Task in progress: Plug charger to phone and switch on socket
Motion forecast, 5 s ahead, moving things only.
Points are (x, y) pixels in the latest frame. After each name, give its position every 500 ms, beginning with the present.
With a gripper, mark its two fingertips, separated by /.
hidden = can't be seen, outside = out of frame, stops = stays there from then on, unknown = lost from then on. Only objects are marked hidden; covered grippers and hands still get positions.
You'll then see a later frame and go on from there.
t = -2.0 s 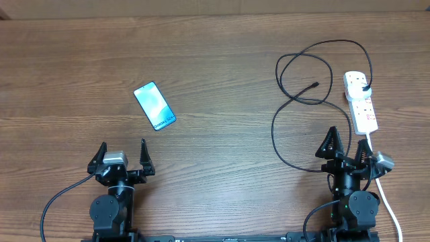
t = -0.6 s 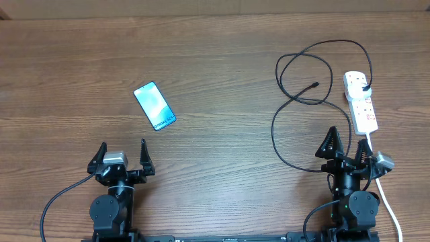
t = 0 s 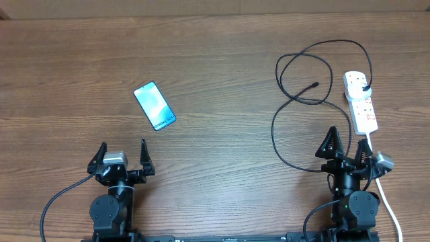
robot's left gripper: (106, 145)/(142, 141) (106, 145)/(142, 141) (106, 145)/(142, 141) (105, 144)/(141, 140) (99, 142)/(136, 136) (71, 107)/(113, 96) (99, 72)/(140, 65) (120, 90)/(149, 70) (137, 111)/(161, 92) (143, 119)/(166, 101) (143, 115)/(166, 97)

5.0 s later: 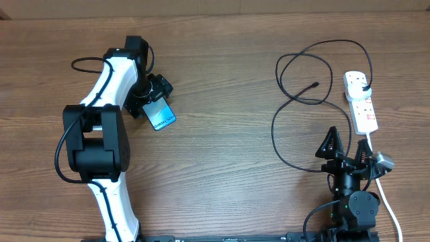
blue-screen smartphone: (155, 106) (155, 106) (155, 106) (153, 106) (163, 105) (177, 107) (193, 112) (199, 104) (217, 104) (222, 96) (222, 86)
robot's left gripper: (143, 115)/(166, 97) (144, 115)/(168, 97) (143, 117)/(166, 100) (144, 115)/(164, 101) (151, 113)/(168, 99) (182, 109)/(201, 99) (187, 114)/(207, 106) (188, 103)/(210, 97) (208, 109)/(228, 101) (216, 92)/(226, 75) (218, 85)/(225, 67)

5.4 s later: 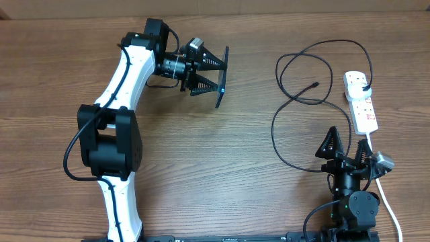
blue-screen smartphone: (222, 77) (223, 75) (224, 69) (224, 68) (224, 68) (223, 67) (223, 67) (222, 67) (222, 67) (223, 66) (229, 64)
robot's left gripper: (219, 84)/(225, 66) (219, 84)/(225, 65) (221, 76)/(226, 55) (221, 77)/(226, 53) (220, 77)/(226, 54) (220, 75)/(226, 52) (219, 75)/(225, 53) (219, 75)/(225, 53) (219, 76)/(226, 54) (219, 76)/(226, 54) (218, 75)/(227, 46)
robot's right gripper: (334, 129)/(362, 141) (321, 129)/(334, 137) (305, 134)/(320, 141) (293, 111)/(309, 123) (248, 94)/(274, 98) (217, 78)/(250, 79) (213, 73)/(244, 73) (216, 68)/(238, 68) (218, 72)/(230, 72) (225, 73)/(228, 73) (229, 72)/(229, 72)

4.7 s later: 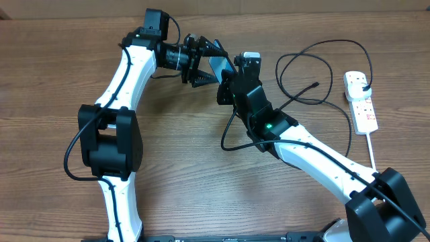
blue-screen smartphone: (223, 66) (232, 63) (243, 77) (224, 91) (233, 85) (250, 82) (260, 79) (242, 85) (217, 94) (201, 100) (200, 101)
robot's left gripper: (219, 76)/(226, 54) (215, 63)/(222, 35) (175, 75)/(186, 47) (193, 91)/(213, 67) (182, 96)/(201, 78) (115, 116)/(144, 101) (109, 122)/(134, 98) (171, 104)/(166, 78) (195, 110)/(191, 86) (194, 100)/(191, 84) (199, 98)/(198, 91)
robot's right gripper: (227, 73)/(228, 73) (243, 69)/(243, 69) (259, 78)/(259, 78) (228, 95)/(228, 95) (243, 86)/(243, 86) (258, 87)/(258, 87) (271, 80)/(271, 80) (252, 87)/(252, 87) (228, 95)/(228, 95) (212, 101)/(212, 101) (209, 102)/(209, 102)

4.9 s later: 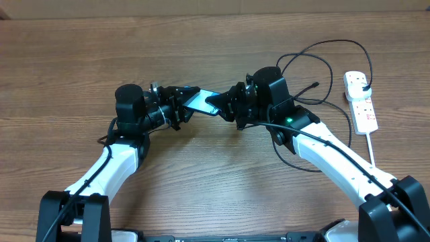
blue-screen smartphone: (200, 101) (200, 99) (201, 102) (194, 66) (210, 71) (216, 76) stops
robot's left gripper: (200, 99)/(198, 89) (199, 95)/(199, 94) (196, 97)/(196, 97) (191, 58)/(191, 57) (211, 67)/(211, 66) (219, 71)/(219, 70) stops
robot's right gripper: (209, 102)/(209, 102) (209, 100)/(210, 104) (226, 99)/(239, 127) (256, 103)/(270, 131) (288, 85)/(302, 104) (309, 75)/(321, 89) (305, 82)/(315, 92) (305, 85)/(314, 93) (307, 87)/(313, 92) (310, 89)/(310, 89) (299, 85)/(299, 85)

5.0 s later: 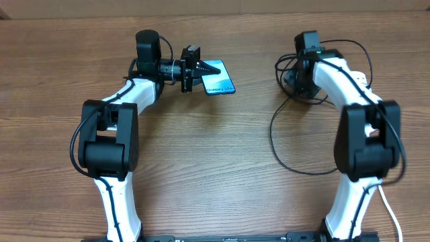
blue-screen smartphone: (216, 77) (213, 71) (206, 69) (187, 60) (199, 64) (200, 64) (204, 64) (210, 66) stops
black charger cable: (316, 97) (318, 104) (300, 112) (308, 106) (300, 109) stops
robot's left gripper: (219, 72)/(219, 72) (215, 64)/(215, 63) (210, 61)/(210, 61) (189, 53)/(189, 52) (201, 56)/(201, 56) (202, 57)/(202, 57) (209, 57)/(209, 57) (213, 59)/(213, 58) stops
robot's right gripper: (299, 85)/(299, 85) (277, 101)/(277, 101) (222, 124)/(223, 124) (256, 101)/(256, 101) (227, 110)/(227, 110) (223, 110)/(223, 110) (225, 108)/(225, 108) (229, 105)/(229, 105) stops

